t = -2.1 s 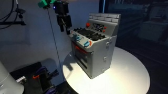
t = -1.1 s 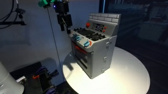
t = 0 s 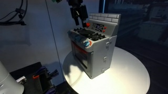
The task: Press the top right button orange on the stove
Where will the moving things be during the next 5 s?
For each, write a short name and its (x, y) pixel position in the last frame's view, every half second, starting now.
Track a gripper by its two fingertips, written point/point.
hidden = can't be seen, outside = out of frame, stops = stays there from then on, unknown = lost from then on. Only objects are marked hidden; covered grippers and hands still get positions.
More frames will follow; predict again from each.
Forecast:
black robot gripper: (78, 25)/(85, 27) (86, 25)/(93, 27) (88, 26)/(96, 28) (90, 26)/(97, 28) (92, 26)/(100, 29) (97, 26)/(105, 29) (102, 26)/(110, 28) (102, 27)/(111, 29) stops

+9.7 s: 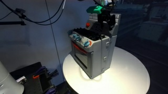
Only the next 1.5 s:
black robot gripper: (102, 28)/(111, 31) (97, 27)/(105, 29) (92, 26)/(99, 28) (87, 25)/(95, 27)

